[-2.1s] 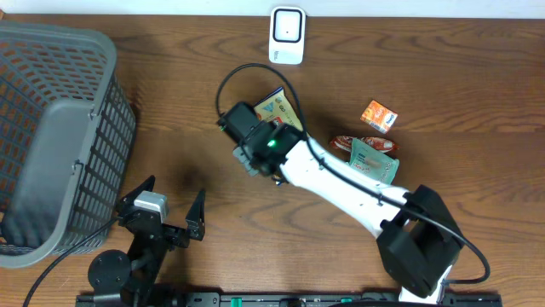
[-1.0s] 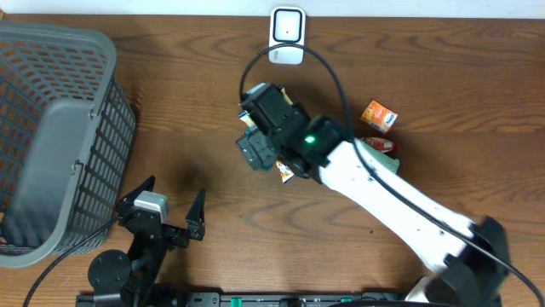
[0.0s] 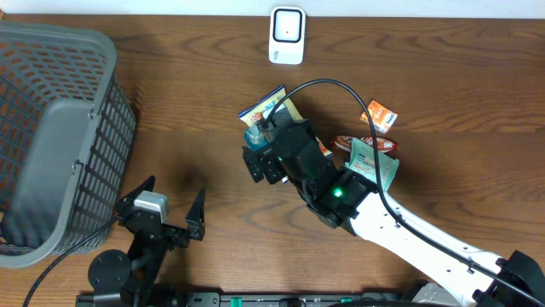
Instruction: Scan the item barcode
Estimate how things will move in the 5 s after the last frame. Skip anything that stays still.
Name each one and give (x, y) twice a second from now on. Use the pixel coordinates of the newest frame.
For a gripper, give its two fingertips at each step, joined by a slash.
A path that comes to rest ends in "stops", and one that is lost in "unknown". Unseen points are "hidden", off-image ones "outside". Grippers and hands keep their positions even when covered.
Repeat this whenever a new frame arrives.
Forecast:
teal mouthwash bottle: (263, 148) (263, 148) (263, 148) (265, 146) (281, 152) (293, 157) (306, 151) (324, 131) (322, 89) (309, 42) (331, 39)
robot's right gripper: (244, 148)/(283, 126) (233, 145)/(268, 122) (242, 134)/(258, 124) (252, 136)/(262, 130) (279, 123)/(286, 120) (285, 136)/(288, 133) (299, 129)/(307, 125) (318, 118)/(330, 114) (314, 57)/(325, 52) (291, 7)/(299, 1) (280, 13)/(286, 6)

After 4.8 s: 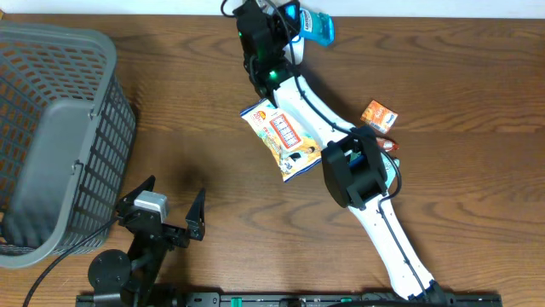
teal mouthwash bottle: (305, 24) (370, 63) (434, 102) (499, 141) (515, 152) (532, 163) (538, 167) stops
robot's right gripper: (288, 10)/(294, 4) (290, 23)/(295, 15) (419, 36)/(429, 30) (514, 105)/(526, 103) (543, 140)/outside (527, 101)/outside (429, 10)/(469, 27) (330, 120)/(378, 121) (333, 146)/(366, 148) (343, 151)/(365, 151) (358, 157)/(362, 157)

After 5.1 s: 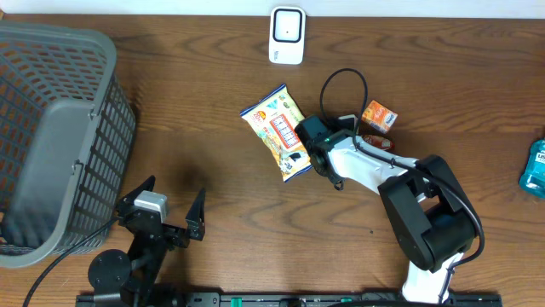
mint green wipes packet: hidden (342, 163) (307, 162) (297, 163) (297, 161) (310, 145) (301, 111) (286, 73) (271, 36) (379, 34) (457, 49)
robot's right gripper: (361, 158)/(361, 158) (317, 150)/(317, 150) (289, 142)/(289, 142) (288, 138)/(288, 138) (289, 138)/(289, 138) (306, 133)/(306, 133) (271, 88)/(271, 88) (267, 49)/(267, 49) (265, 27)/(265, 27) (308, 37)/(308, 37) (492, 40)/(492, 40)

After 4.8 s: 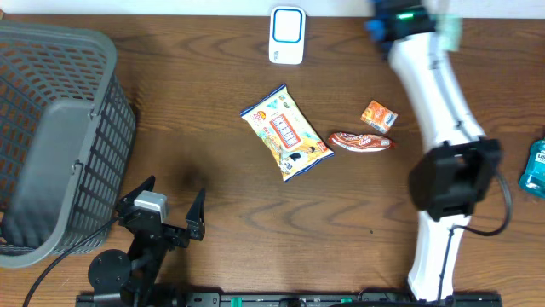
mint green wipes packet: (445, 32) (476, 75) (507, 118) (513, 126) stops
red snack bar: (362, 142) (362, 142) (362, 142) (362, 142) (362, 142) (362, 142) (362, 142) (365, 157) (356, 166) (343, 164) (330, 159)
robot's right gripper: (424, 16)/(424, 16) (519, 96)/(519, 96) (511, 85)/outside outside/(496, 28) (342, 77)/(375, 105) (347, 120)/(367, 148) (358, 135)/(370, 151) (370, 157)/(370, 157) (363, 171)/(363, 171) (331, 163)/(331, 163) (328, 159)/(328, 159)

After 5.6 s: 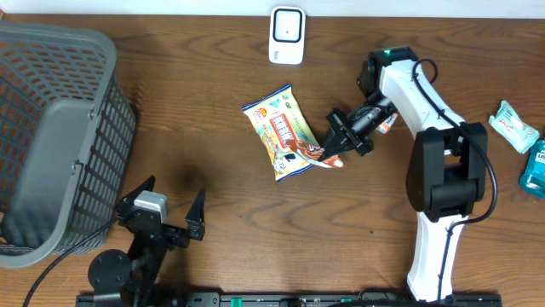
red snack bar: (314, 153) (306, 152) (304, 122) (294, 70) (295, 35) (297, 19) (303, 32) (402, 65) (497, 113) (521, 145) (524, 157)
robot's right gripper: (317, 159)/(317, 159) (309, 153)/(309, 153) (308, 120)/(308, 120) (309, 54)/(309, 54) (308, 10)/(308, 10) (314, 26)/(314, 26) (310, 12)/(310, 12) (429, 32)/(429, 32) (536, 106)/(536, 106) (539, 106)/outside (505, 22)/(521, 58)

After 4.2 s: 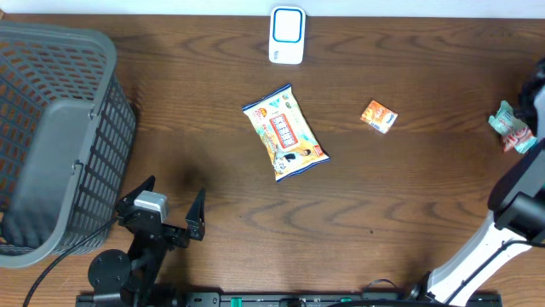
red snack bar: (519, 137) (522, 150) (525, 159) stops
small orange box: (379, 116) (379, 116) (379, 116) (379, 116) (379, 116) (376, 118) (370, 121) (360, 140) (358, 143) (356, 145) (350, 150)
robot's right gripper: outside (538, 74)/outside (449, 26)/(474, 65) (393, 95)/(412, 119) (385, 115)/(395, 131) (389, 117)/(396, 127) (382, 118)/(382, 118) (375, 141)/(375, 141) (382, 145)/(394, 160) (374, 142)/(381, 152) (359, 141)/(365, 149)

